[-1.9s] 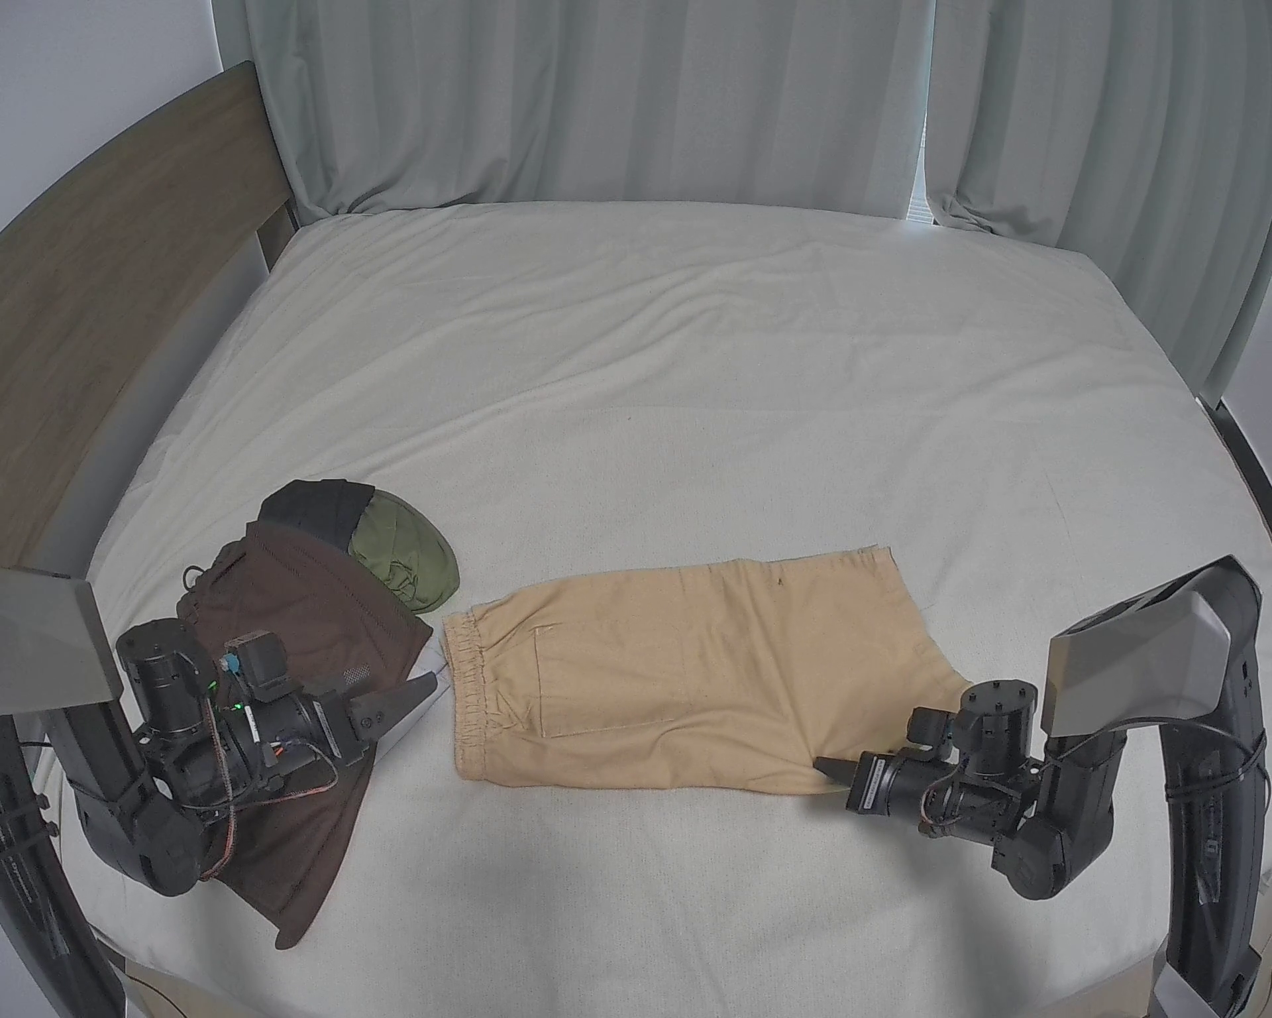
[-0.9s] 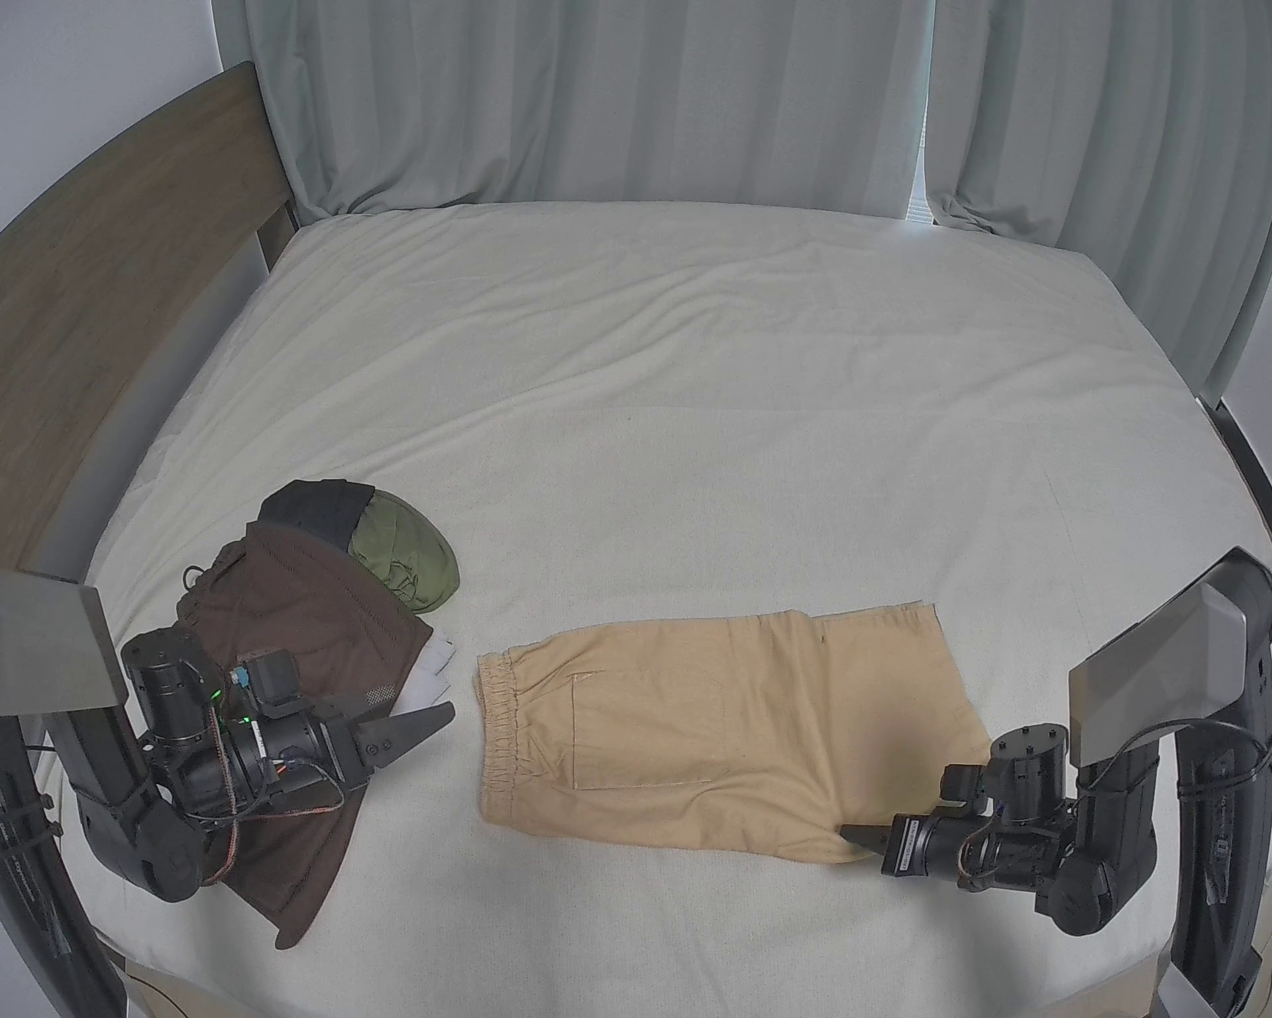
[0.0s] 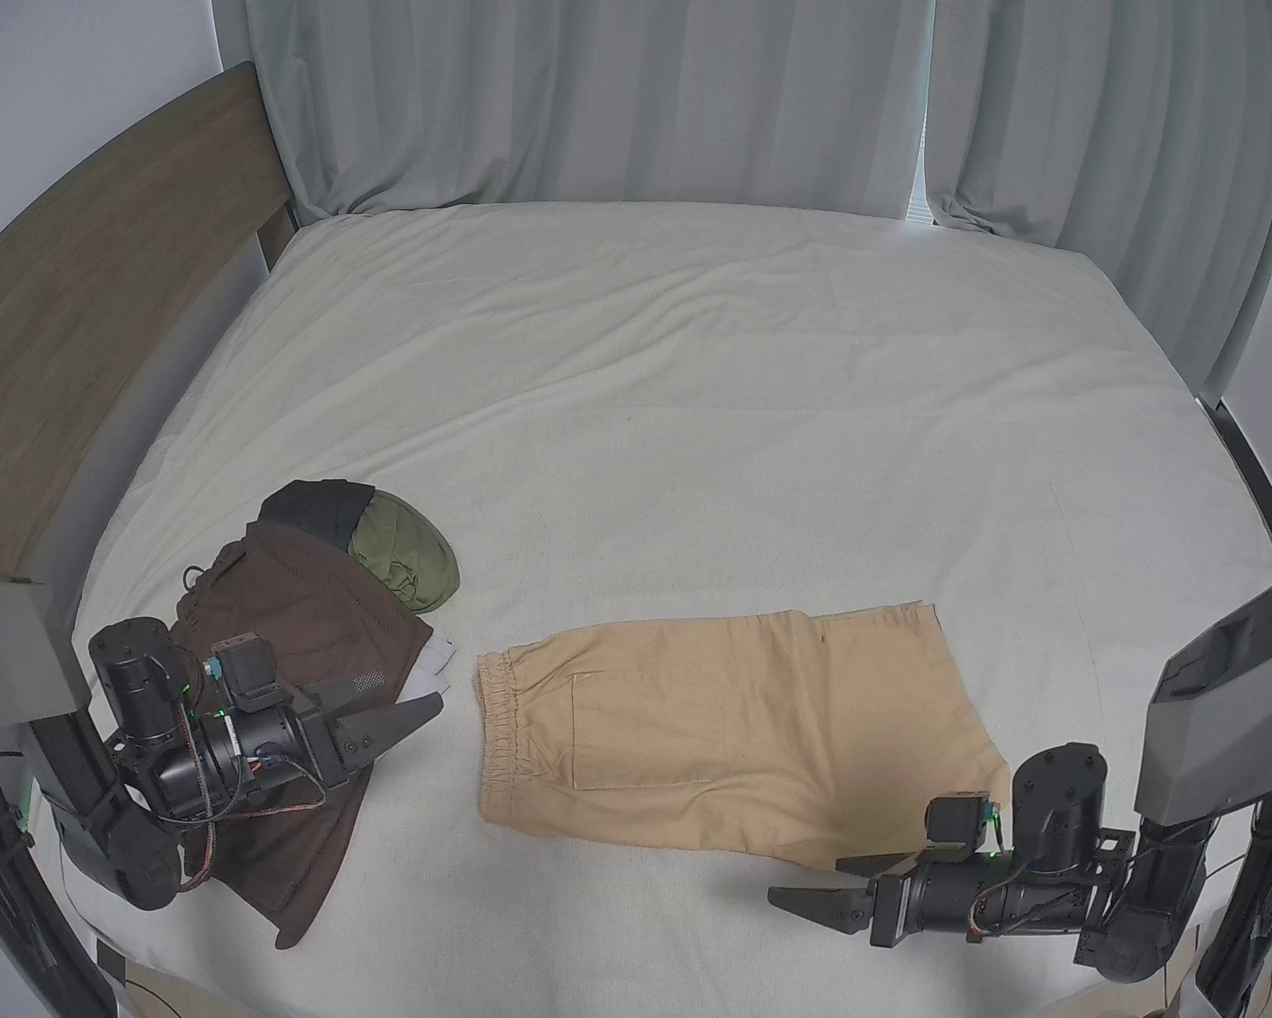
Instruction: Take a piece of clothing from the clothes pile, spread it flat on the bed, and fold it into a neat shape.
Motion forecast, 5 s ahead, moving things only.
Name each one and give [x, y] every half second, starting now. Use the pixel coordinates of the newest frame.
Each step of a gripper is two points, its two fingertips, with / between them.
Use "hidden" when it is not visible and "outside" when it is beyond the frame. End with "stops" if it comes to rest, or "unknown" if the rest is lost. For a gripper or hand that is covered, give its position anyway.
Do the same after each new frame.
tan shorts: [745, 738] [745, 738] [745, 738] [745, 738] [745, 738] [745, 738] [745, 738] [745, 738] [724, 737] [703, 736] [682, 736]
robot's left gripper: [382, 673]/[435, 700] [385, 672]/[437, 698] [404, 694]/[455, 719] [430, 737]/[481, 755] [450, 776]/[501, 789] [485, 799]/[537, 805] [518, 776]/[570, 767] [530, 746]/[568, 733] [535, 745]/[542, 742] [500, 721]/[506, 718] [461, 713]/[467, 711]
robot's right gripper: [775, 890]/[841, 861] [824, 809]/[861, 781] [877, 738]/[907, 722] [884, 726]/[915, 714] [887, 722]/[917, 711] [894, 711]/[924, 702] [892, 712]/[923, 702] [890, 716]/[921, 706] [889, 720]/[920, 710] [886, 727]/[917, 717] [858, 763]/[893, 749]

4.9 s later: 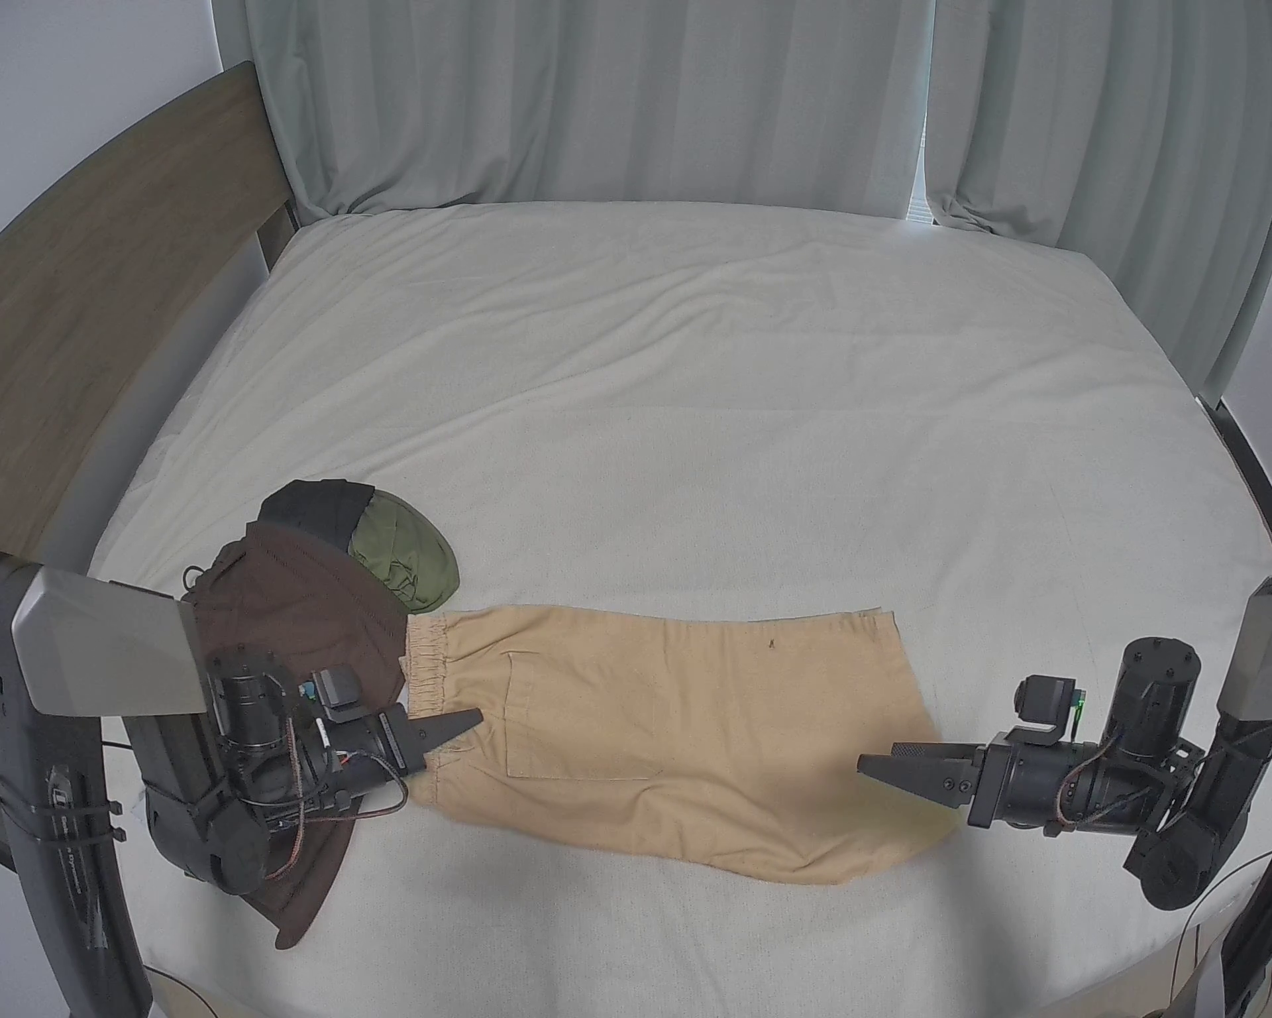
tan shorts: [686, 736] [668, 739] [650, 743] [638, 746] [671, 743] [699, 741] [723, 742] [743, 746] [755, 751] stops
robot's left gripper: [471, 715]/[477, 712] [435, 710]/[440, 708] [422, 722]/[427, 720] [426, 712]/[432, 711] [515, 695]/[522, 694] [585, 678]/[592, 677] [639, 683]/[647, 682] [690, 691]/[698, 690] [751, 715]/[758, 714] [776, 732]/[784, 731] [746, 730]/[806, 719]
robot's right gripper: [864, 756]/[898, 742] [844, 783]/[881, 764] [833, 799]/[871, 779] [832, 799]/[871, 779] [835, 793]/[875, 774] [838, 783]/[877, 764] [844, 767]/[882, 749] [869, 708]/[911, 700] [894, 676]/[936, 672] stops

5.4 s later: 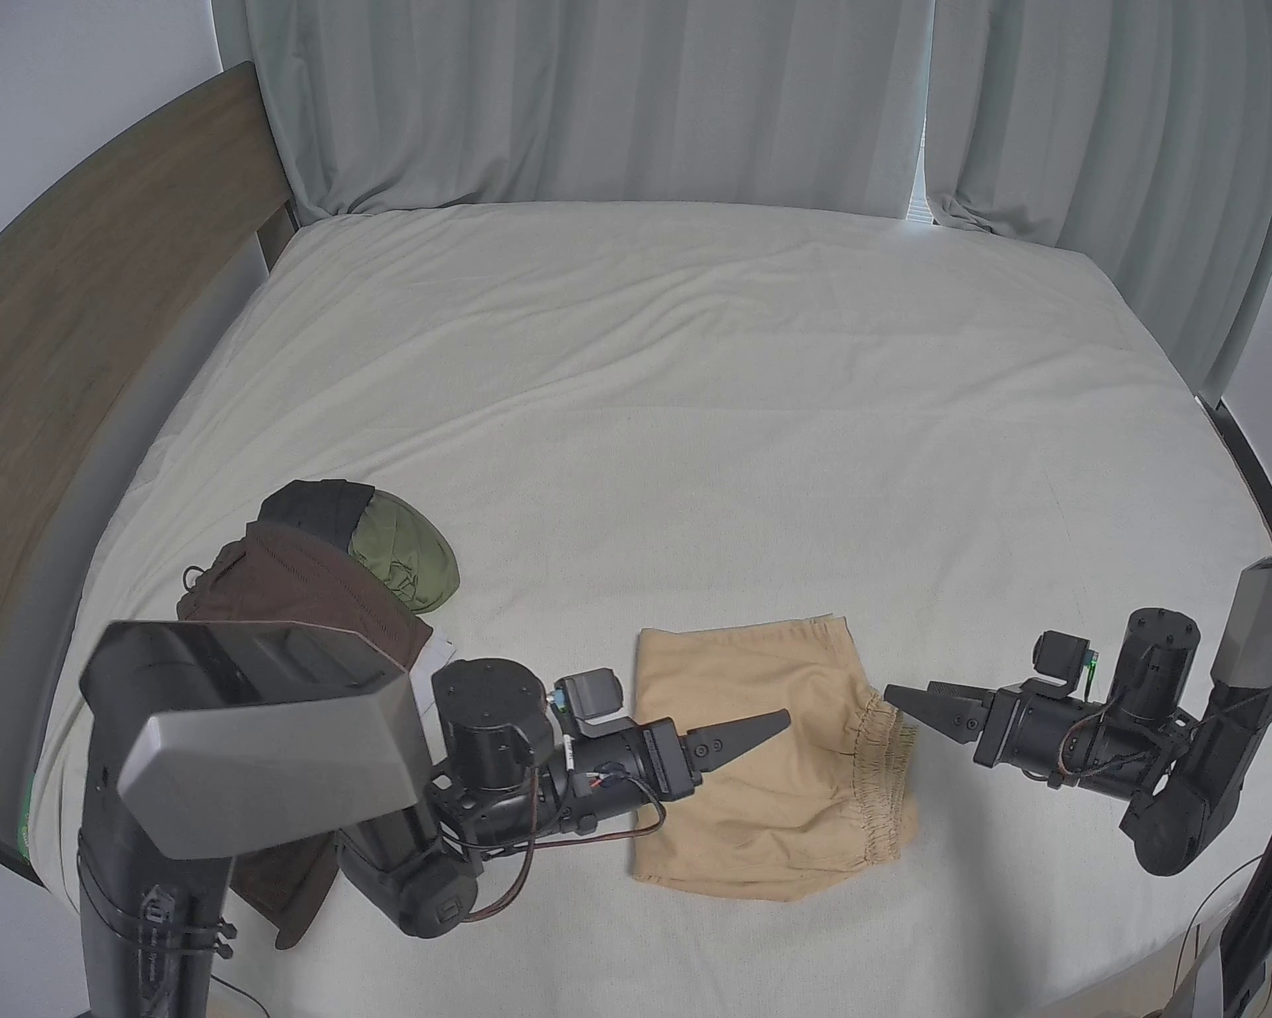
robot's left gripper: [724, 731]/[786, 718] [636, 697]/[691, 686] [540, 657]/[579, 650] [415, 679]/[438, 696] [381, 686]/[410, 724] [360, 684]/[409, 783] [360, 689]/[406, 790] [365, 702]/[411, 801] stops
robot's right gripper: [891, 686]/[933, 681] [871, 712]/[916, 700] [850, 724]/[898, 708] [846, 730]/[895, 713] [849, 731]/[898, 715] [851, 742]/[900, 726] [869, 805]/[925, 781] [865, 821]/[920, 802] [823, 826]/[876, 818] [817, 827]/[870, 818] [841, 824]/[849, 822]

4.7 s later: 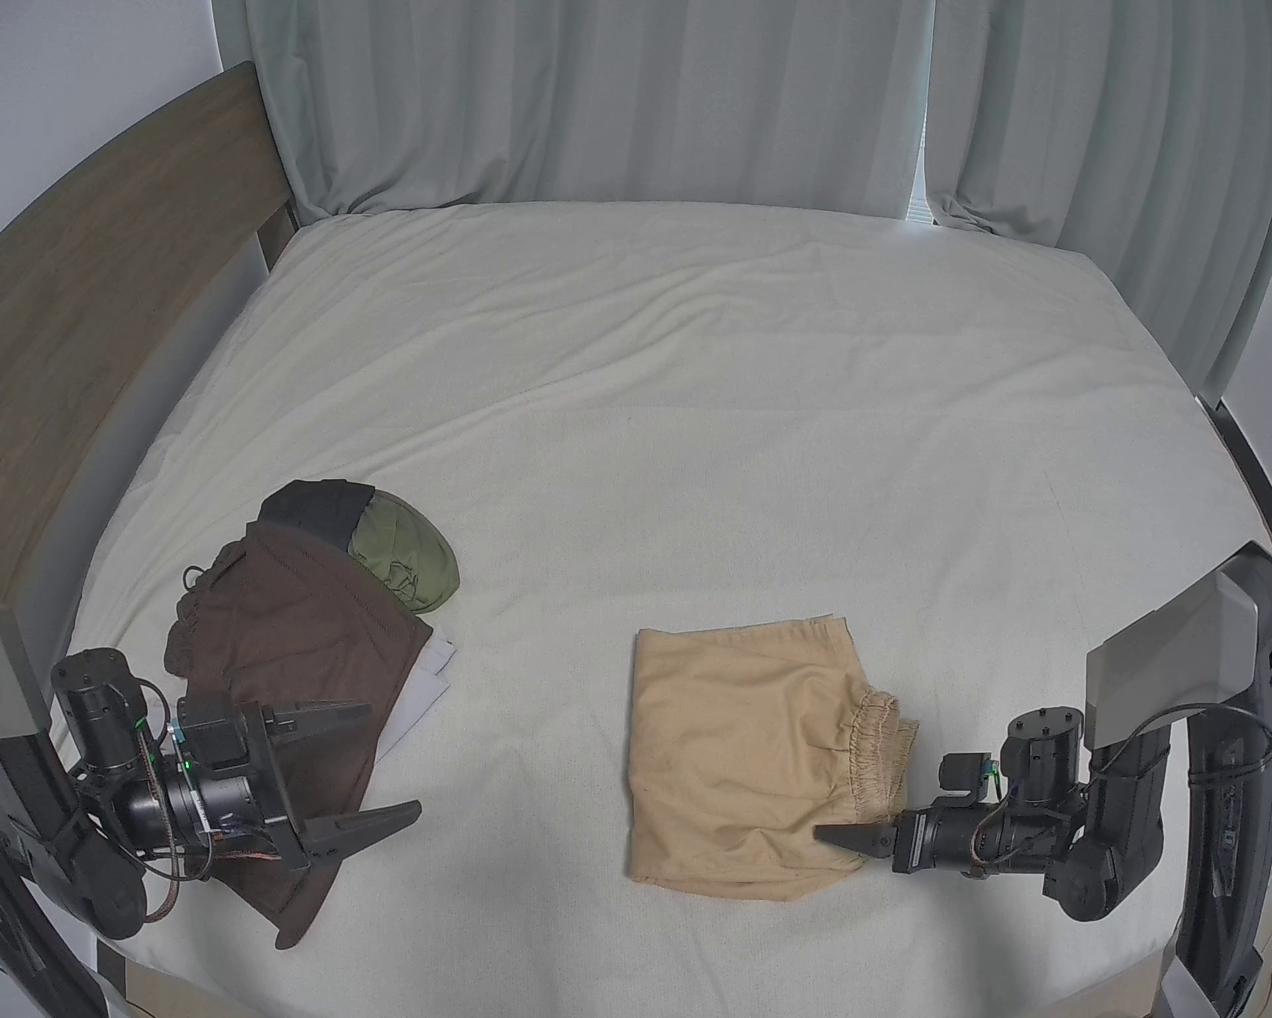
tan shorts: [763, 760] [763, 757] [760, 753] [748, 746] [717, 722] [698, 701] [689, 596] [691, 524] [695, 467] [694, 430] [688, 466]
robot's left gripper: [369, 707]/[414, 805] [369, 706]/[414, 805] [369, 715]/[414, 816] [368, 720]/[413, 821] [370, 720]/[414, 820] [371, 722]/[416, 822] [370, 716]/[415, 816] [371, 719]/[416, 819] [374, 725]/[419, 826] stops
robot's right gripper: [819, 826]/[868, 818] [840, 824]/[849, 822] [835, 812]/[844, 810] [816, 791]/[825, 789] [775, 720]/[783, 718] [761, 681]/[768, 680] [765, 555]/[768, 559] [774, 445]/[777, 454] [757, 399]/[761, 409] [743, 373]/[748, 383] [729, 426]/[733, 434]

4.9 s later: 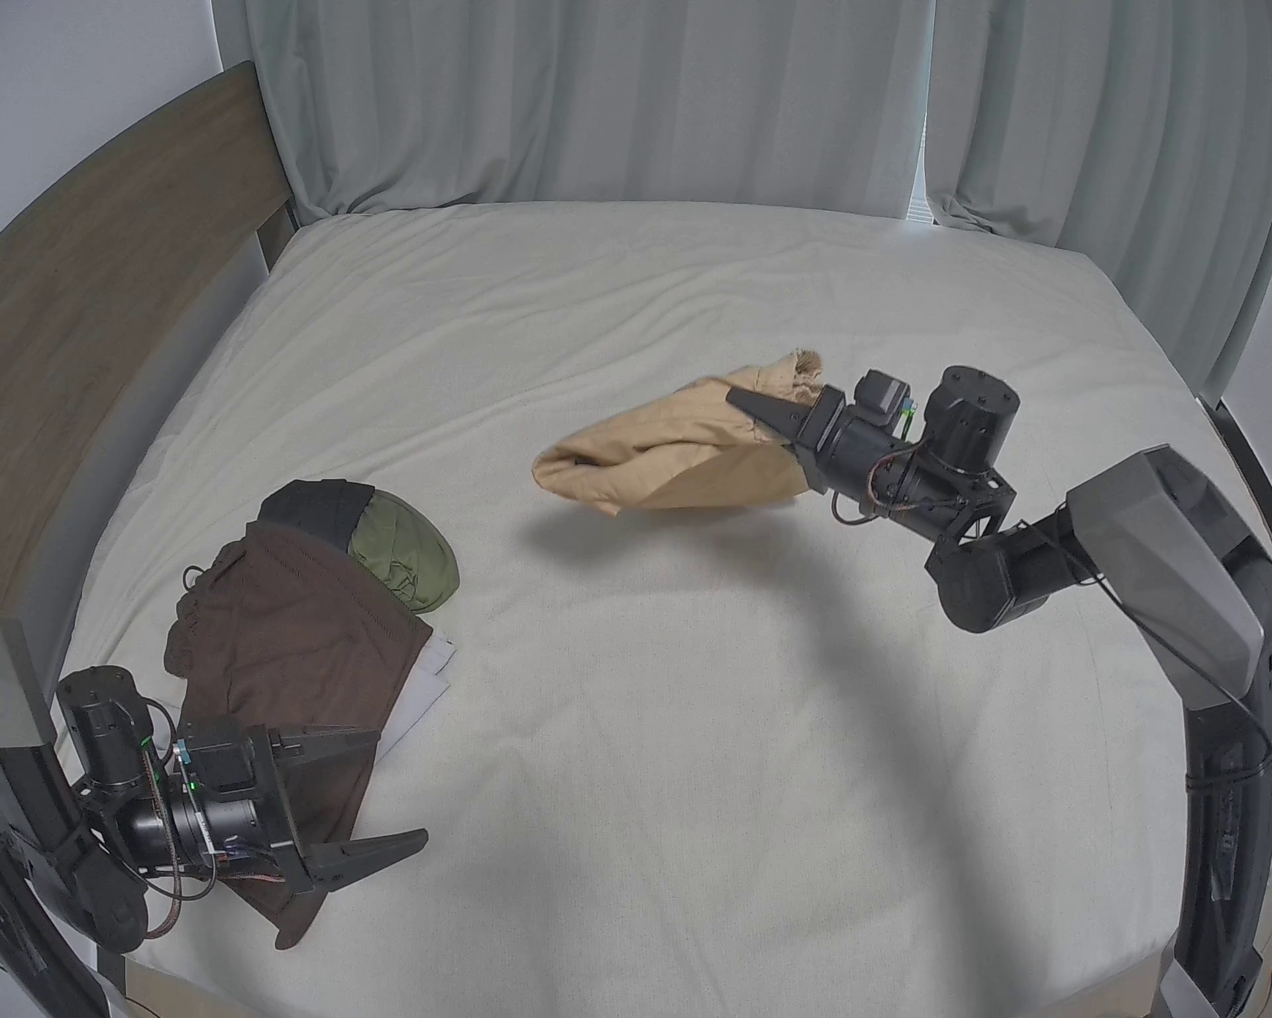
tan shorts: [690, 441] [680, 565] [686, 600] stops
robot's left gripper: [376, 733]/[421, 833] [379, 736]/[423, 835] [383, 738]/[427, 839] [384, 739]/[427, 839] [383, 737]/[426, 838] [383, 737]/[426, 838] [384, 738]/[427, 839] [386, 739]/[429, 840] [421, 740]/[459, 864] [480, 786]/[494, 969] [354, 761]/[375, 989]
robot's right gripper: [734, 391]/[738, 399] [733, 555]/[738, 561] [738, 667]/[743, 672] [729, 684]/[757, 702] [726, 736]/[769, 748] [723, 570]/[750, 597] [767, 575]/[793, 603] [779, 579]/[805, 607] [880, 537]/[917, 540] [1101, 581]/[1135, 553] [1237, 772]/[1264, 689]

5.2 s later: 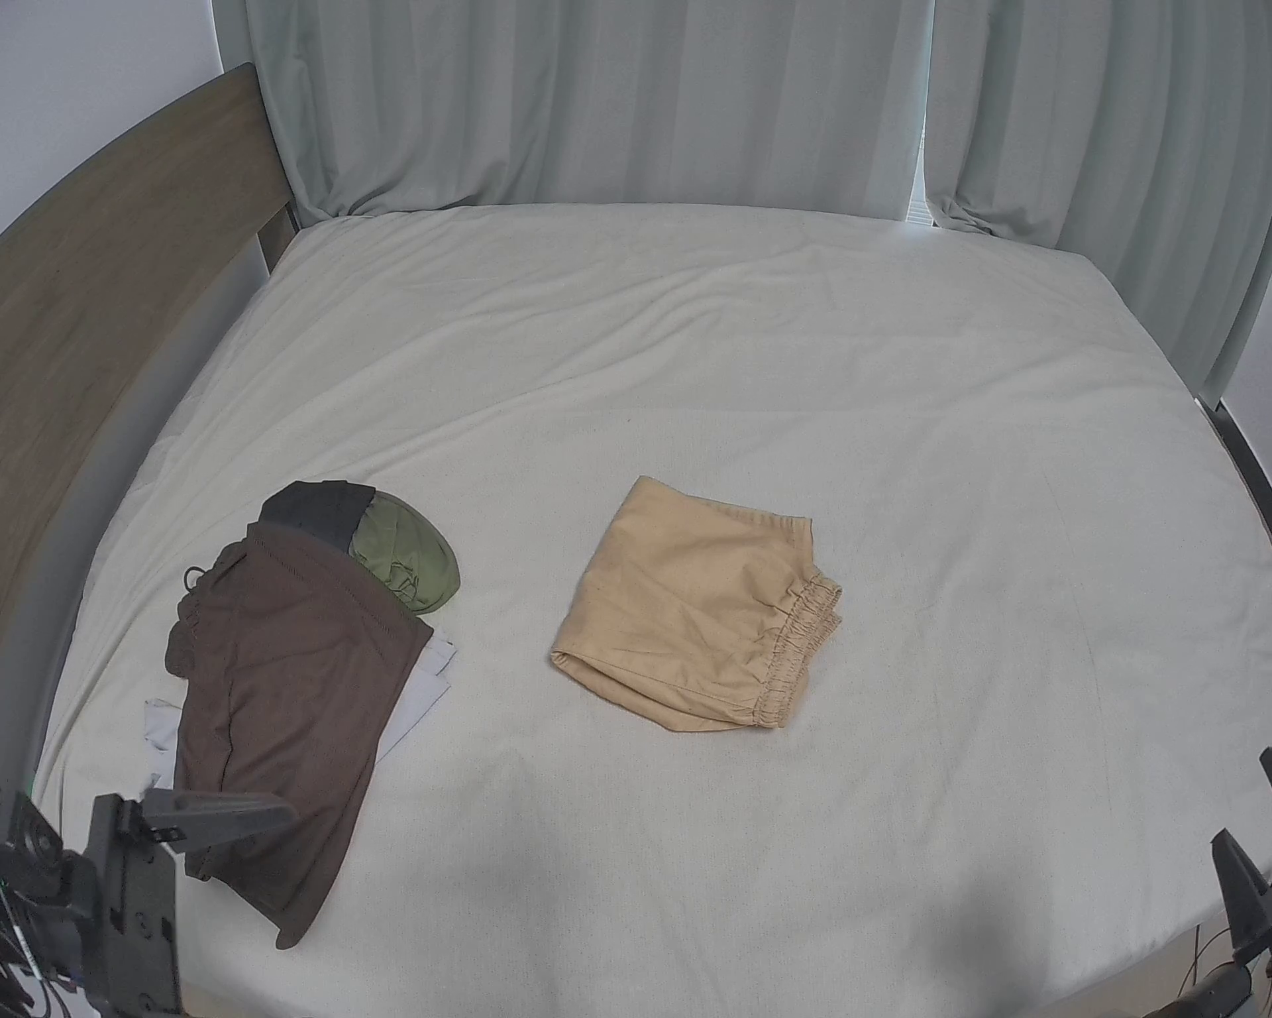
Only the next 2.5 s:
robot's left gripper: [289, 806]/outside [108, 829]/[177, 973] [58, 840]/[147, 894] [45, 837]/[133, 882] [50, 834]/[153, 895] [58, 846]/[153, 909]
robot's right gripper: [1227, 823]/[1269, 743] [1231, 813]/outside [1221, 828]/outside [1214, 835]/outside [1207, 842]/outside [1201, 847]/[1266, 803]

